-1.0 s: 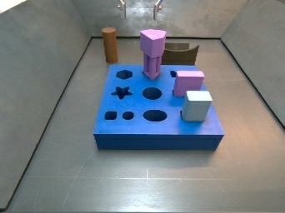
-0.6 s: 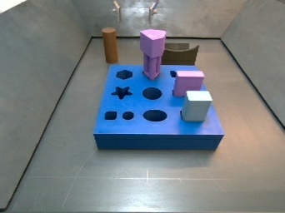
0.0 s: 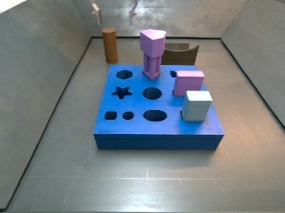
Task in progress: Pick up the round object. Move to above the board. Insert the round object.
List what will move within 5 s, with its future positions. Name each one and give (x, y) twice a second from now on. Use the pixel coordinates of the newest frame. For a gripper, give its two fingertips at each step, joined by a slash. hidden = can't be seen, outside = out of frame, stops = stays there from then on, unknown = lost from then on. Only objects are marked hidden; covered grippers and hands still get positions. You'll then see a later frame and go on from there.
brown cylinder: (110, 45) (110, 45) (110, 45) (109, 45) (108, 44) (110, 43) (107, 29) (106, 18) (107, 7) (118, 3) hidden
gripper: (129, 25)/(102, 25) (121, 34)/(94, 35) (123, 42)/(96, 43) (116, 42)/(104, 42) (115, 41)/(103, 41) (116, 39)/(104, 40) (113, 25)/(102, 26) (111, 11)/(99, 12) outside outside outside

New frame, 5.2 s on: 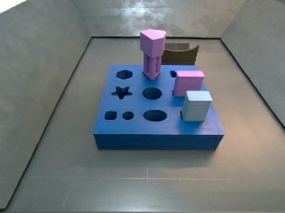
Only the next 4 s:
brown cylinder: hidden (143, 2) (160, 24) (172, 44) (167, 53) (161, 62) (156, 71) (154, 72) (157, 76)
gripper: outside outside (176, 11)/(152, 9) (185, 42)/(164, 41) (183, 55)/(164, 53) (176, 61)/(157, 59) (167, 67)/(149, 65) (165, 70)/(147, 67) (168, 75)/(150, 72)

